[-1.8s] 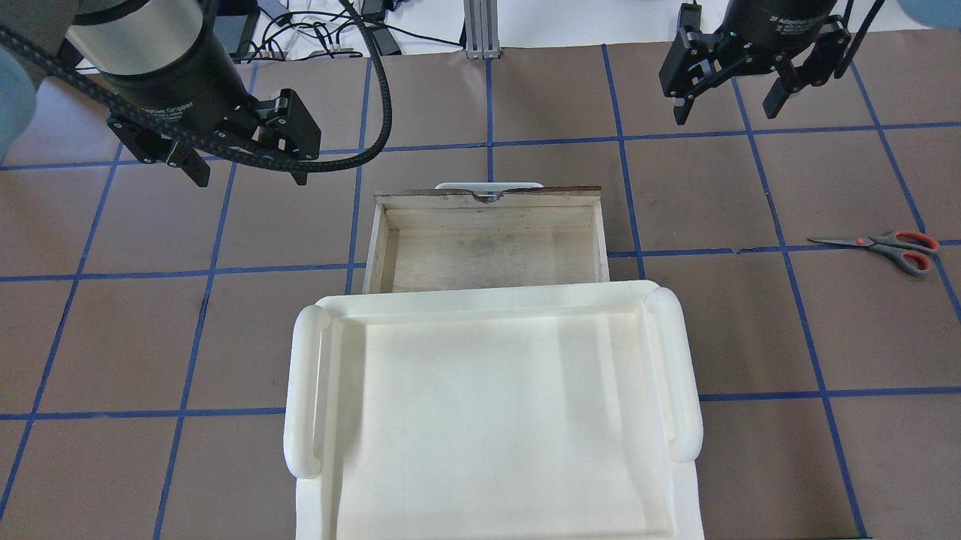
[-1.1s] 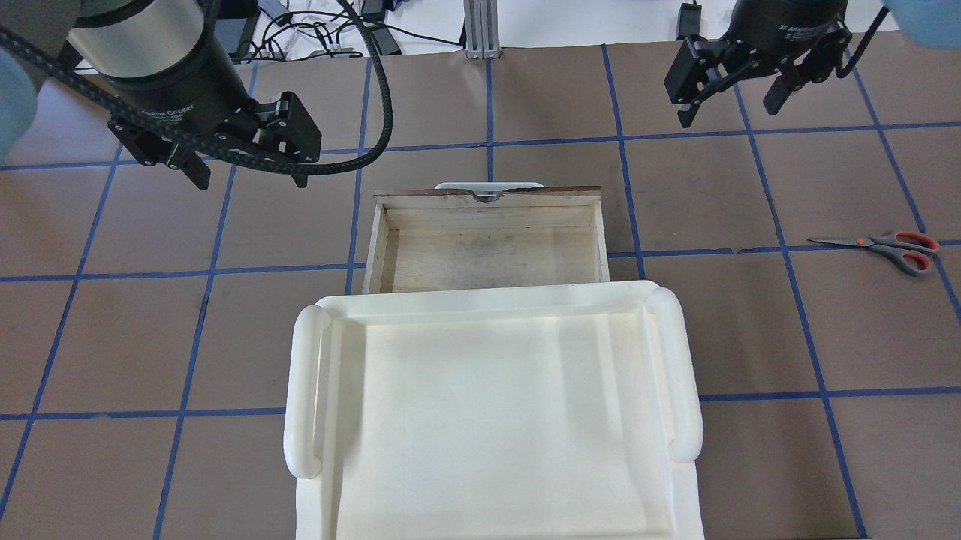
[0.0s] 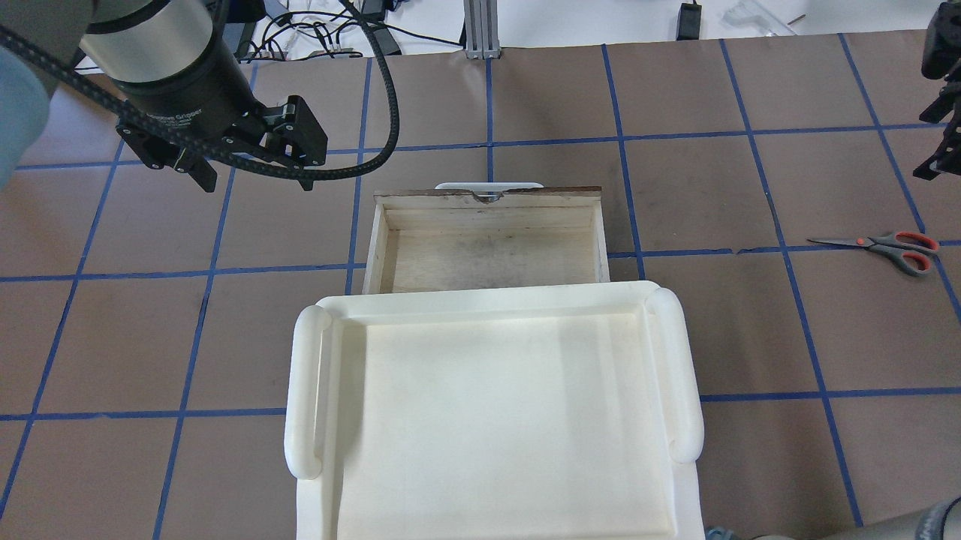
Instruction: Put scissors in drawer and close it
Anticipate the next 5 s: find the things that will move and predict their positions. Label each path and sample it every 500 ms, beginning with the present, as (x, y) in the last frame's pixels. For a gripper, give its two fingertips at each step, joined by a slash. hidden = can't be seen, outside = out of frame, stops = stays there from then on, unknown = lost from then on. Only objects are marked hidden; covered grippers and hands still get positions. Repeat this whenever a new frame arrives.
grey and orange scissors: (887, 249) (887, 249) (887, 249) (887, 249) (887, 249) (887, 249) (890, 249) (895, 248) (895, 210) (863, 181) (762, 178)
robot's right gripper: (920, 171)/(927, 119) (922, 206)/(910, 157) (892, 242)/(877, 195) (884, 254)/(865, 207) (886, 262)/(868, 216) (892, 266)/(874, 222) (887, 263)/(876, 238) (888, 254)/(882, 237) (913, 218)/(908, 198) (855, 186)/(854, 165) (749, 181)/(751, 160)

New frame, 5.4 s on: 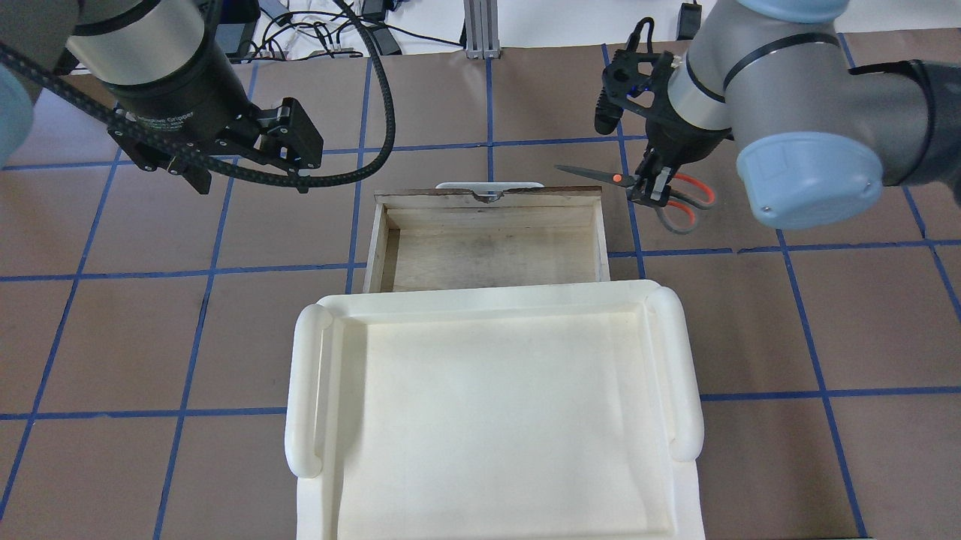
grey and orange scissors: (650, 192) (566, 231) (517, 251) (502, 260) (498, 268) stops
robot's left gripper: (211, 187)/(302, 185) (211, 186)/(301, 184) (213, 187)/(303, 185) (213, 187)/(303, 185) (213, 187)/(303, 185) (213, 186)/(303, 185) (213, 186)/(303, 184) (215, 184)/(304, 182) (217, 184)/(306, 182) (225, 172)/(311, 169) (308, 127)/(381, 124)
robot's right gripper: (634, 199)/(640, 178) (555, 241)/(559, 218) (510, 259)/(510, 236) (496, 270)/(495, 248) (496, 277)/(493, 255) (491, 280)/(488, 256) (496, 270)/(489, 207) (573, 222)/(573, 156) (710, 192)/(727, 130) (756, 169)/(797, 118) (788, 147)/(855, 116)

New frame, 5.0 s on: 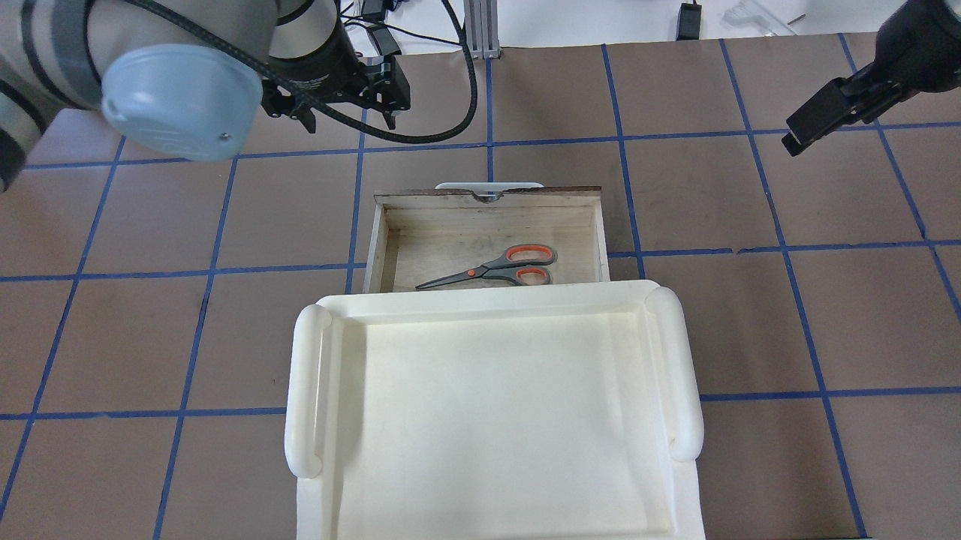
grey and orange scissors: (499, 270) (499, 270) (499, 270) (499, 270) (499, 270) (499, 270) (499, 270) (498, 272) (497, 279) (498, 291) hidden
wooden drawer with white handle: (488, 246) (488, 246) (488, 246) (488, 246) (488, 246) (488, 246) (488, 246) (487, 249) (484, 258) (483, 269) (483, 290)
robot's left gripper: (314, 125)/(387, 121) (394, 125)/(453, 117) (433, 146)/(488, 139) (440, 172)/(495, 164) (446, 173)/(498, 165) (452, 189)/(503, 182) (456, 198)/(506, 191) (460, 206)/(510, 200) (468, 215)/(520, 208) (474, 220)/(527, 214) (470, 243)/(525, 238)
robot's right gripper: (789, 147)/(857, 117) (833, 145)/(917, 123) (804, 134)/(891, 130) (708, 114)/(794, 117) (686, 120)/(771, 122) (671, 127)/(756, 127) (655, 130)/(739, 130) (653, 132)/(737, 132) (651, 137)/(734, 137) (643, 143)/(725, 144) (643, 145)/(725, 145)

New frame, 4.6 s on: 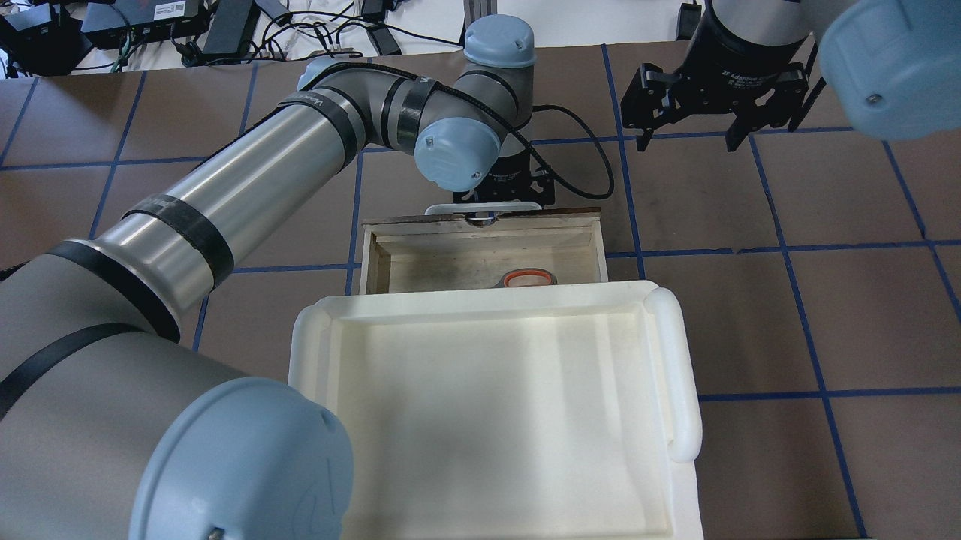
wooden drawer with white handle: (483, 272) (483, 296) (482, 317) (485, 340) hidden hidden hidden hidden hidden hidden hidden
robot's left gripper: (475, 224)/(529, 218) (468, 248)/(523, 243) (458, 270)/(515, 265) (464, 283)/(522, 281) (464, 298)/(525, 297) (465, 308)/(527, 309) (456, 298)/(518, 302) (448, 276)/(509, 285) (420, 220)/(489, 226) (382, 187)/(465, 185) (314, 180)/(401, 175)
robot's right gripper: (643, 144)/(725, 145) (644, 145)/(725, 145) (647, 156)/(728, 157) (654, 163)/(736, 166) stops

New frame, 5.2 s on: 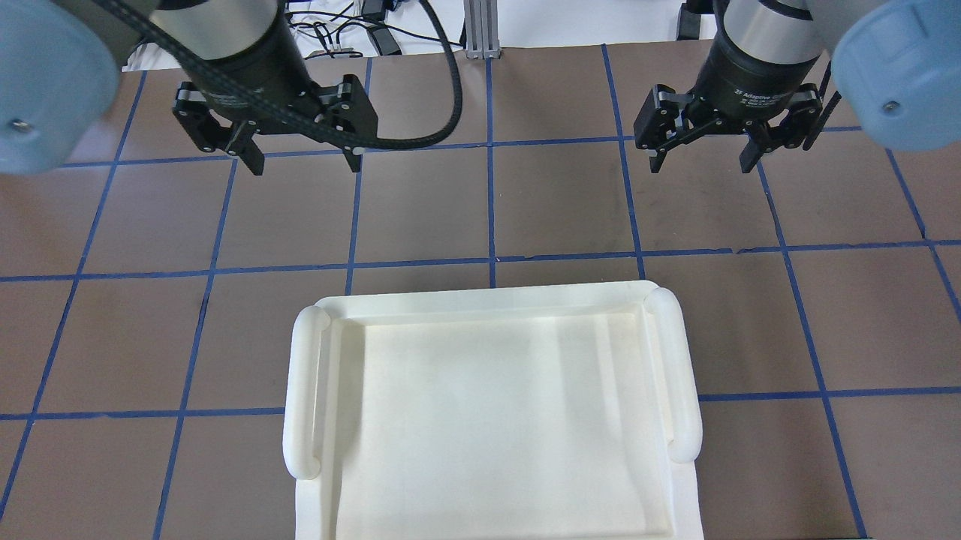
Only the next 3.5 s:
robot's left gripper: (267, 169)/(356, 165) (199, 164)/(290, 154) (200, 180)/(290, 169) (226, 197)/(316, 188) (195, 162)/(281, 157) stops

